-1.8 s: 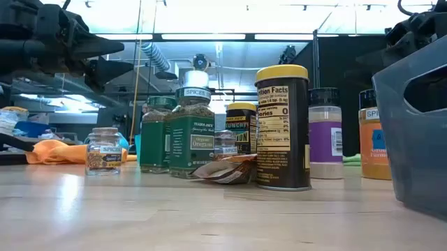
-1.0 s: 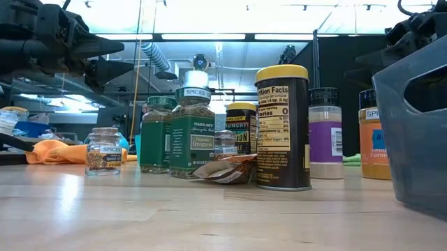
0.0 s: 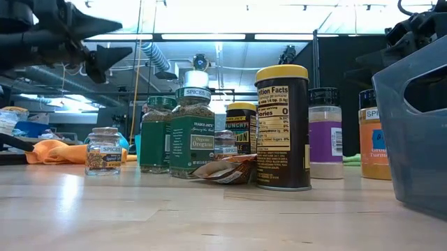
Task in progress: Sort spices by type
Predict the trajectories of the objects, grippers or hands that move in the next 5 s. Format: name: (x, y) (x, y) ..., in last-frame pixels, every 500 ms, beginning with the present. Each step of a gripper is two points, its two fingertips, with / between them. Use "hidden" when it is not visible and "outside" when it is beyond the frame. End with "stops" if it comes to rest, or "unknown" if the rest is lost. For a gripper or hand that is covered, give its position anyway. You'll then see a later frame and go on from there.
orange turmeric jar with black lid: (376, 134) (376, 134) (376, 134) (376, 134) (376, 134) (376, 134) (376, 134) (376, 134) (375, 129) (356, 115) (330, 104)
robot's left gripper: (132, 49)/(121, 25) (132, 48)/(124, 20) (125, 24)/outside (124, 2)/outside (128, 16)/outside (129, 21)/outside (131, 27)/outside stops
robot's right gripper: (356, 63)/(345, 77) (351, 28)/(343, 45) outside outside (365, 57)/(355, 70) (369, 70)/(354, 88) (370, 78)/(354, 94) (385, 122)/(363, 123) (378, 120)/(367, 120) (348, 92)/(345, 95) (308, 100)/(313, 101)

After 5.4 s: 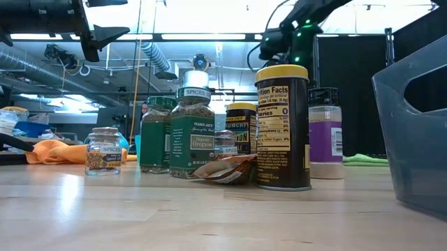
orange turmeric jar with black lid: hidden hidden hidden hidden hidden hidden hidden (248, 44) (232, 20) (213, 3) (201, 2)
robot's left gripper: (130, 29)/(127, 2) (130, 30)/(128, 3) (131, 35)/(129, 8) (130, 36)/(130, 10) (131, 39)/(130, 14) (131, 44)/(131, 20) (131, 47)/(132, 24) (131, 38)/(130, 12) (151, 17)/outside (182, 7)/outside outside
robot's right gripper: (292, 114)/(296, 114) (292, 117)/(298, 116) (281, 95)/(290, 98) (275, 121)/(294, 123) (276, 150)/(297, 150) (280, 158)/(298, 158) (278, 147)/(292, 147) (267, 88)/(278, 92) (224, 17)/(231, 28) outside/(213, 5) outside/(202, 9)

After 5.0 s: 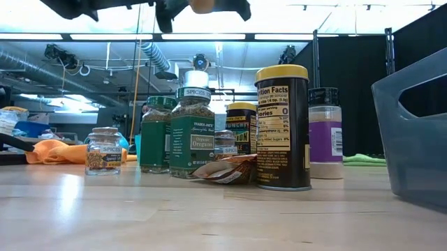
robot's left gripper: outside outside outside outside outside outside outside (206, 2)/outside (206, 5)/outside (206, 11)/outside (206, 14)/outside
robot's right gripper: outside/(202, 9) outside/(197, 4) outside/(195, 2) outside/(197, 0) outside/(198, 3) outside outside outside outside outside outside

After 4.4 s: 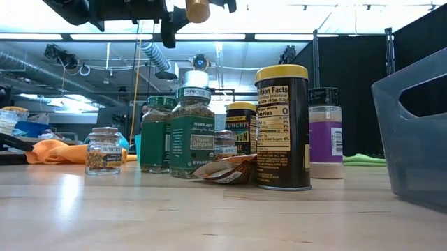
orange turmeric jar with black lid: (198, 8) (197, 8) (197, 9) (197, 9) (207, 11) (239, 29) hidden hidden hidden hidden hidden
robot's left gripper: (206, 11)/outside (206, 14)/outside (206, 13)/outside (206, 15)/outside (206, 29)/outside (202, 47)/(206, 21) (191, 23)/outside (181, 27)/(186, 4) (181, 29)/(186, 6) (181, 29)/(186, 6) (181, 32)/(186, 10)
robot's right gripper: outside outside outside outside outside/(197, 0) (238, 9)/(245, 16) (263, 50)/(271, 55) (275, 95)/(285, 98) (280, 102)/(292, 105) (292, 114)/(306, 117) (288, 123)/(301, 124)

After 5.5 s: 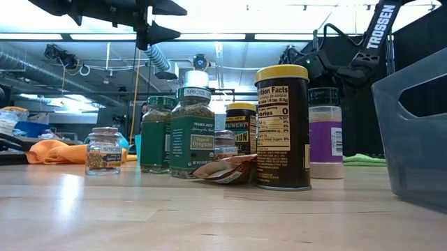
spice jar with purple label: (325, 133) (325, 133) (325, 133) (325, 133) (325, 133) (325, 133) (325, 133) (325, 133) (324, 133) (324, 133) (315, 126)
robot's left gripper: (181, 34)/(186, 13) (181, 34)/(186, 13) (181, 35)/(186, 14) (181, 32)/(186, 10) (181, 34)/(186, 12) (181, 34)/(186, 12) (181, 35)/(186, 12) (182, 43)/(188, 20) stops
robot's right gripper: (284, 127)/(298, 127) (281, 132)/(296, 131) (276, 125)/(294, 126) (269, 57)/(282, 69) (272, 52)/(280, 75) (275, 86)/(284, 105) (305, 73)/(311, 98) (308, 81)/(316, 101) (305, 86)/(313, 108) (298, 106)/(308, 123) (294, 107)/(304, 120)

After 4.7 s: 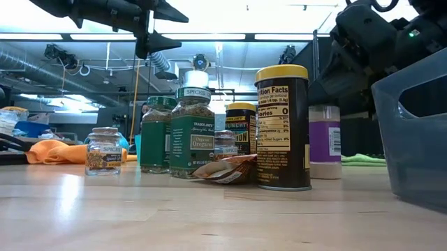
spice jar with purple label: (323, 133) (309, 121) (305, 93) (303, 108) hidden hidden hidden hidden hidden hidden hidden
robot's left gripper: (181, 44)/(188, 21) (181, 44)/(188, 21) (181, 44)/(188, 22) (180, 47)/(188, 25) (179, 48)/(187, 28) (179, 50)/(187, 31) stops
robot's right gripper: (298, 105)/(308, 120) (287, 94)/(298, 107) (292, 75)/(305, 78) (291, 102)/(304, 102) (284, 115)/(298, 115) (282, 119)/(297, 121) (283, 121)/(299, 124) (278, 111)/(293, 115) (276, 26)/(281, 44) (274, 5)/(267, 37) (257, 17)/(243, 51)

